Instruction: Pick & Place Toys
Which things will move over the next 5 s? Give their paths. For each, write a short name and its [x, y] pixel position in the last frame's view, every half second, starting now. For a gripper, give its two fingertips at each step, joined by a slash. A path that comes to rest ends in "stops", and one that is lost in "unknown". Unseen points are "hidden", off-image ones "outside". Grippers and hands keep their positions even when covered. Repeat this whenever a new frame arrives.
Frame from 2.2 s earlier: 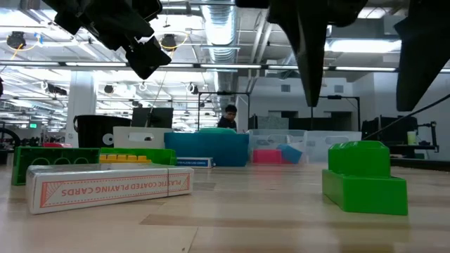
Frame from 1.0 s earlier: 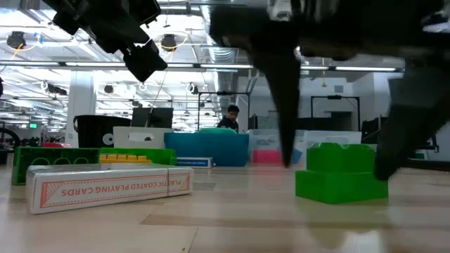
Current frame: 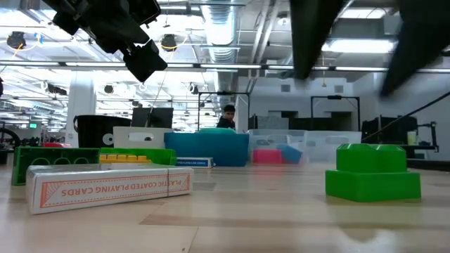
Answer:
green two-stud block: [373, 174] [373, 174] [373, 174] [373, 174] [373, 174] [373, 174] [373, 174] [373, 174] [364, 174] [352, 174] [341, 175]
robot's left gripper: [164, 66]/[147, 41] [185, 30]/[169, 1] [191, 14]/outside [193, 6]/outside outside outside outside outside stops
robot's right gripper: [303, 81]/[377, 96] outside outside [414, 30]/[388, 57] outside/[426, 100] outside outside/[430, 134] outside/[415, 157] outside/[381, 185] [377, 183]/[325, 185] [386, 218]/[320, 208]

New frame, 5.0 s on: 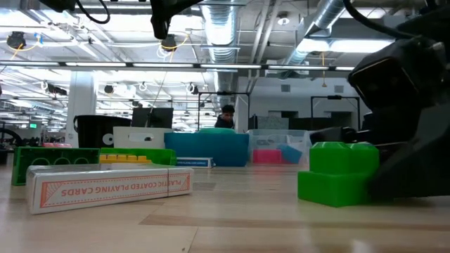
green two-stud block: [341, 175] [323, 165] [292, 132] [272, 96] [278, 117] [260, 153] [243, 160] stops
robot's left gripper: outside outside [206, 11]/outside [203, 22]/outside [195, 27]/outside [194, 25]/outside [193, 28]/outside [190, 20]/outside [200, 10]/outside outside outside
robot's right gripper: [386, 218]/[320, 208] [338, 214]/[311, 210] [253, 120]/[250, 132] [257, 93]/[266, 99] [269, 107]/[280, 110] [262, 105]/[278, 112] [254, 111]/[265, 114] [260, 132]/[264, 132] [277, 144]/[273, 146] [275, 157]/[269, 158] [253, 157]/[243, 160]

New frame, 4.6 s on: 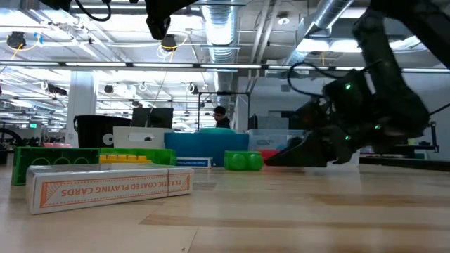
green two-stud block: [243, 160] [241, 161] [241, 161] [240, 149] [247, 125] [270, 110] [267, 136] [262, 150] [262, 151] hidden hidden
red and white playing card box: [110, 188] [110, 188] [110, 188] [110, 188] [110, 188] [110, 188] [110, 188] [110, 188] [110, 188] [102, 189] [91, 190]
robot's left gripper: outside outside [205, 2]/outside [204, 4]/outside [204, 5]/outside [203, 13]/outside [198, 30]/[199, 2] stops
robot's right gripper: [271, 162]/[265, 163] [249, 157]/[239, 160] [239, 168]/[229, 169] [234, 160]/[226, 164] [221, 91]/[219, 99] [255, 99]/[263, 102] [258, 107]/[275, 112] [244, 94]/[259, 102] [242, 95]/[254, 104] [210, 114]/[222, 127] [140, 154]/[166, 157]

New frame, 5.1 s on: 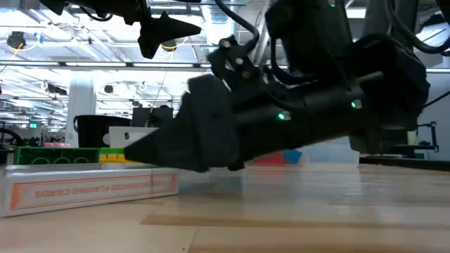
orange-yellow brick: [125, 162] [125, 162] [125, 162] hidden hidden hidden [127, 164] [165, 148] [229, 121] [293, 94] [327, 82]
red and white playing card box: [89, 190] [88, 190] [88, 190] [81, 190] [73, 191] [63, 192] [49, 194] [44, 195] stops
dark green brick: [56, 166] [56, 166] [56, 166] [56, 166] [56, 166] [52, 166] [33, 166] [25, 166] stops
robot's left gripper: [199, 28]/outside [199, 28]/outside [199, 28]/outside [199, 28]/outside [198, 26]/outside [196, 23]/outside [196, 24]/outside [195, 26]/outside [172, 12]/outside [172, 21]/outside [188, 48]/[189, 24]
robot's right gripper: [131, 151]/[159, 155] [138, 167]/[166, 170] [141, 175]/[168, 174] [127, 171]/[156, 171] [116, 162]/[147, 165] [85, 189]/[120, 189] [87, 197]/[105, 195] [90, 183]/[108, 181] [184, 173]/[195, 170] [265, 98]/[274, 101] [306, 87]/[315, 86]

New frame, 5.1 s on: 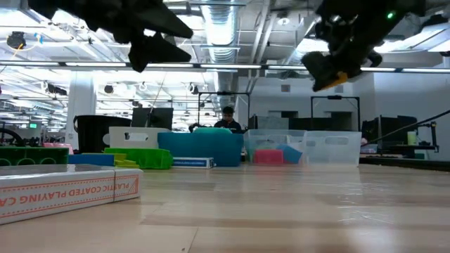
orange-yellow brick: [333, 79] [330, 95] [334, 135] [337, 157] stops
long light green block: [138, 158] [138, 158] [138, 158] [138, 158] [138, 158] [138, 158] [142, 159] [149, 159] [163, 160] [170, 160] [170, 160]
robot's left gripper: [190, 56]/[191, 34] [205, 63]/[212, 43] [205, 62]/[211, 41] [191, 70]/[190, 54] [134, 101]/[134, 101] [97, 137]/[97, 137] [106, 155]/[107, 155] [120, 153]/[120, 153] [130, 144]/[130, 144] [98, 165]/[98, 165] [92, 168]/[92, 168]
robot's right gripper: [315, 89]/[324, 87] [314, 104]/[322, 102] [312, 116]/[325, 114] [280, 91]/[295, 92] [260, 81]/[280, 88] [224, 104]/[247, 111] [219, 100]/[242, 109] [217, 101]/[240, 110] stops

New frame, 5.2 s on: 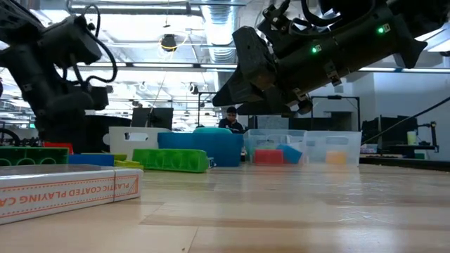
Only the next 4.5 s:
lime yellow stepped brick: [115, 163] [125, 164] [128, 164] [128, 164] [140, 165] [146, 166] stops
robot's left gripper: [90, 163]/[90, 163] [103, 150]/[103, 150] [107, 145]/[107, 145] [101, 152]/[101, 152] [113, 158]/[113, 158] [115, 155]/[115, 155] [101, 155]/[101, 155] [77, 148]/[77, 148] [61, 149]/[61, 149] [64, 151]/[64, 151]

